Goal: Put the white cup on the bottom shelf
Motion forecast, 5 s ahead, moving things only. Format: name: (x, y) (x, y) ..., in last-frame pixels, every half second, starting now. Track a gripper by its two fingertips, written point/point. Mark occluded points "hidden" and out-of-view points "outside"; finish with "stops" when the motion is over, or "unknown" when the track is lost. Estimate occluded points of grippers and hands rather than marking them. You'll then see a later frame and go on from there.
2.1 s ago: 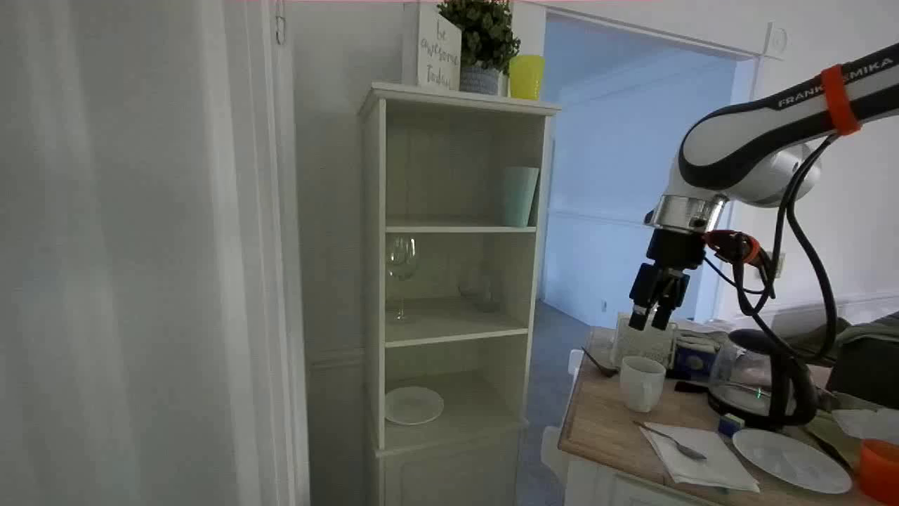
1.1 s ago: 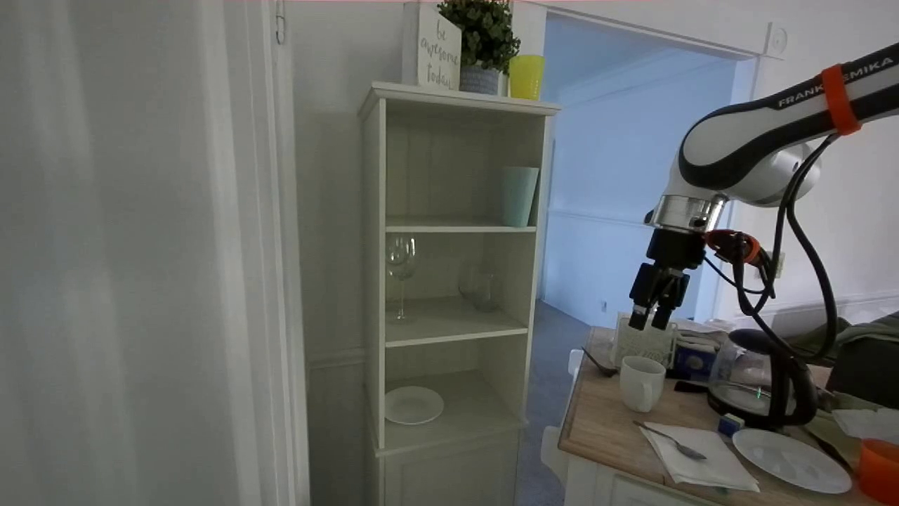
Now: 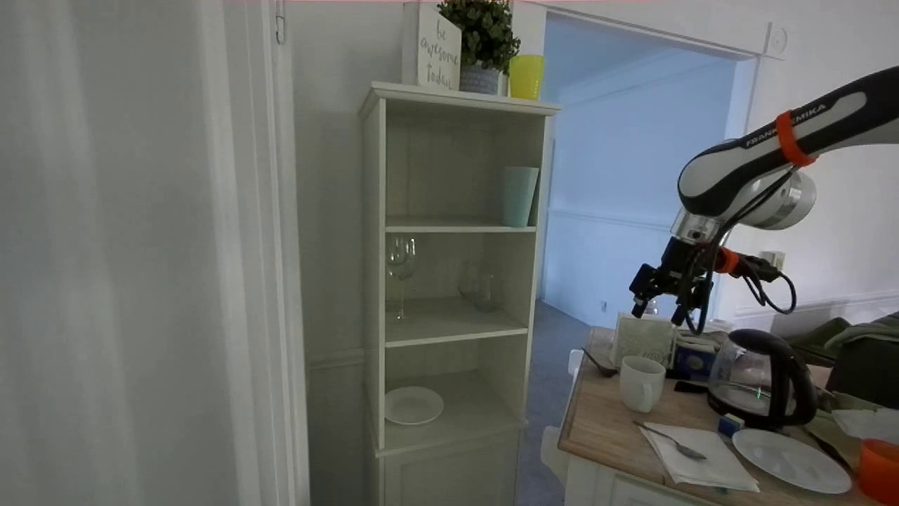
white mug: (642, 384) (642, 384) (642, 384) (642, 384) (642, 384) (642, 384) (642, 384) (641, 384) (634, 384) (622, 383) (589, 388)
gripper: (675, 323)/(638, 316) (668, 330)/(629, 320) (672, 339)/(633, 330) (680, 350)/(642, 344) (680, 357)/(642, 351) (677, 361)/(639, 355) (668, 368)/(642, 365) (662, 374)/(649, 372) (658, 375)/(653, 374) (646, 373)/(641, 372) (614, 376)/(609, 375)

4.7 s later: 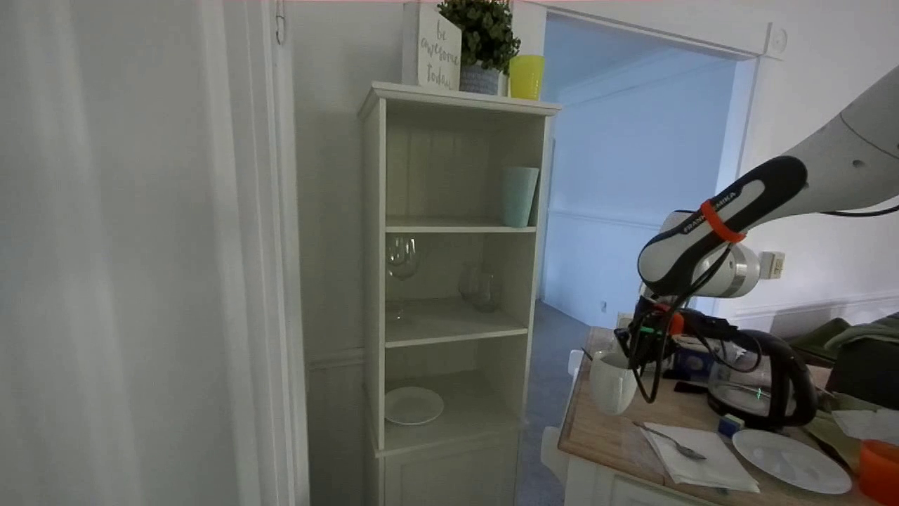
white mug: (612, 384) (569, 392) (551, 395) (536, 398) (518, 400) (496, 397) (491, 390) (487, 389) (485, 394) stops
gripper: (637, 373)/(632, 372) (594, 382)/(589, 380) (570, 378)/(565, 376) (547, 396)/(543, 394) (548, 394)/(543, 393) (524, 399)/(520, 396) (512, 383)/(509, 380) (506, 395)/(503, 392) (500, 398)/(497, 396) stops

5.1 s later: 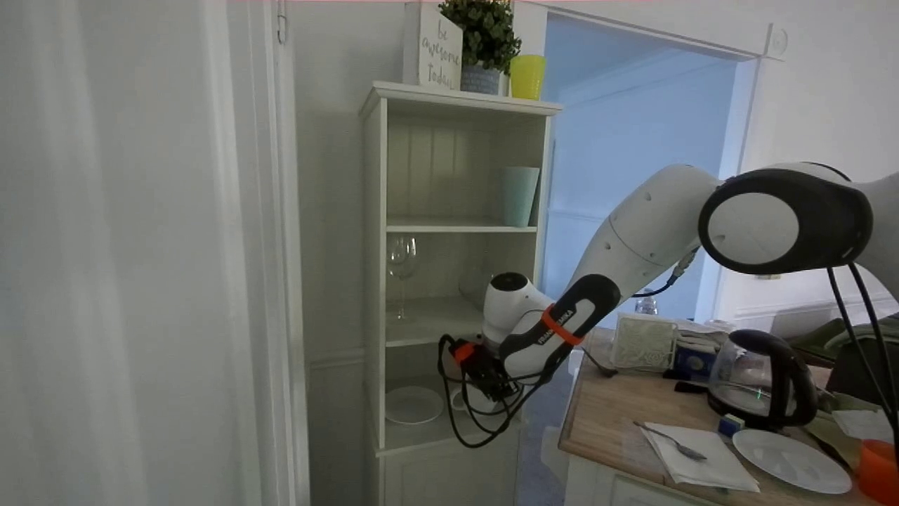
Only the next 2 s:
gripper: (495, 397)/(491, 393) (494, 391)/(485, 379) (490, 390)/(479, 376) (498, 388)/(481, 371) (538, 393)/(502, 377)

